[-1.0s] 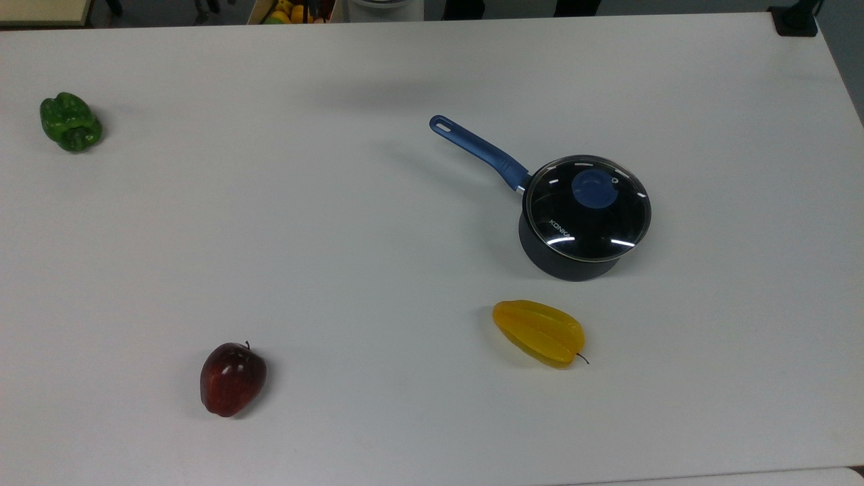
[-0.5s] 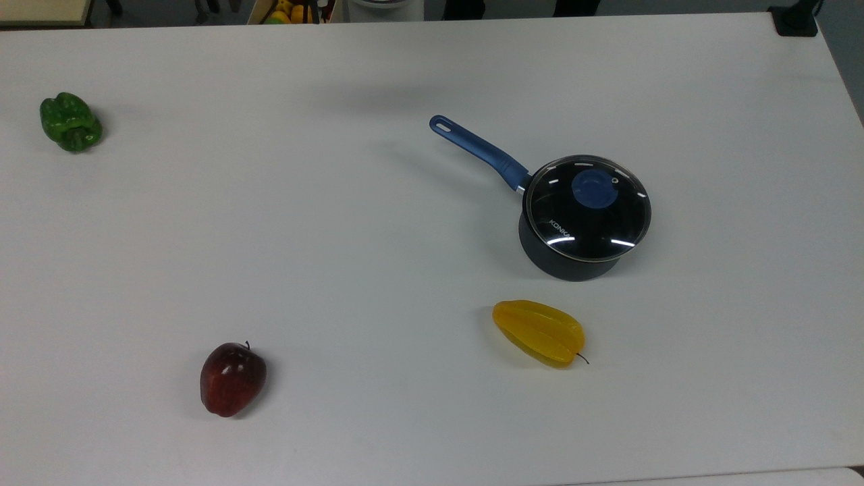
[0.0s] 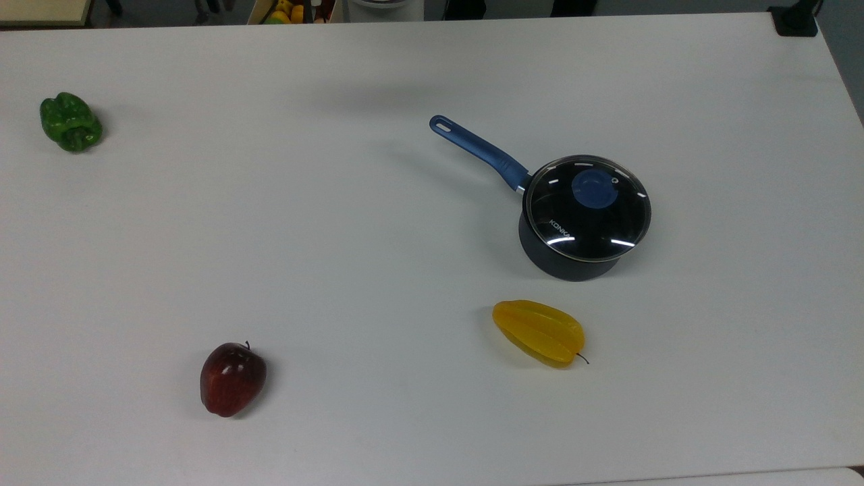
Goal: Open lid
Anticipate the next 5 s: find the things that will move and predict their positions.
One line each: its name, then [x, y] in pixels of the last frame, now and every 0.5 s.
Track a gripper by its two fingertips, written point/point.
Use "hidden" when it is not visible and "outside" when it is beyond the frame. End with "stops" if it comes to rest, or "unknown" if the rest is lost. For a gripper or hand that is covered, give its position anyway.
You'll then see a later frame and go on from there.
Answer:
gripper: [233, 8]/[306, 19] [233, 9]/[307, 20] [267, 41]/[342, 46] [392, 92]/[465, 86] [521, 130]/[589, 117] [568, 174]/[632, 159] [564, 189]/[625, 176] [570, 191]/[619, 182] [568, 193]/[618, 185] [573, 194]/[613, 188] [576, 188]/[617, 182]

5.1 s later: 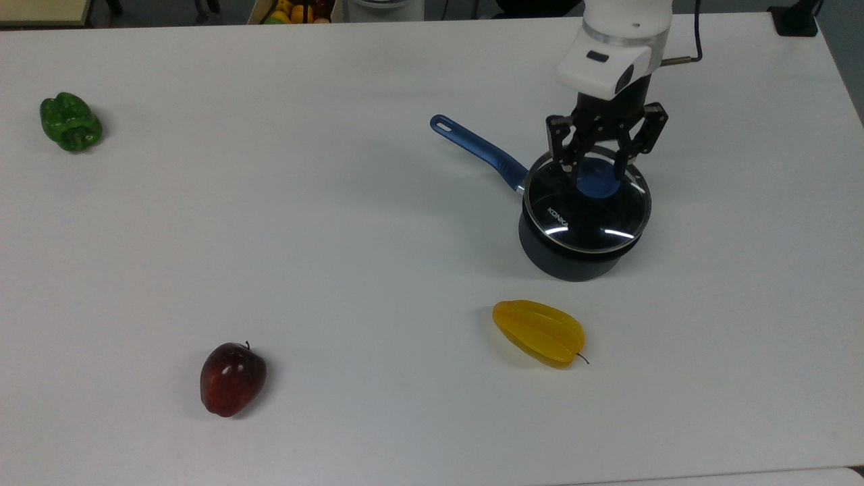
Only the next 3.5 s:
glass lid with blue knob: [587, 200] [509, 194] [371, 219] [323, 237] [324, 247] stops
gripper: [575, 181]/[617, 176] [504, 174]/[550, 174] [338, 194]/[379, 203] [300, 212]/[337, 220] [304, 229]/[341, 237] [292, 225]/[350, 237] [308, 184]/[372, 196] [335, 52]/[405, 58]

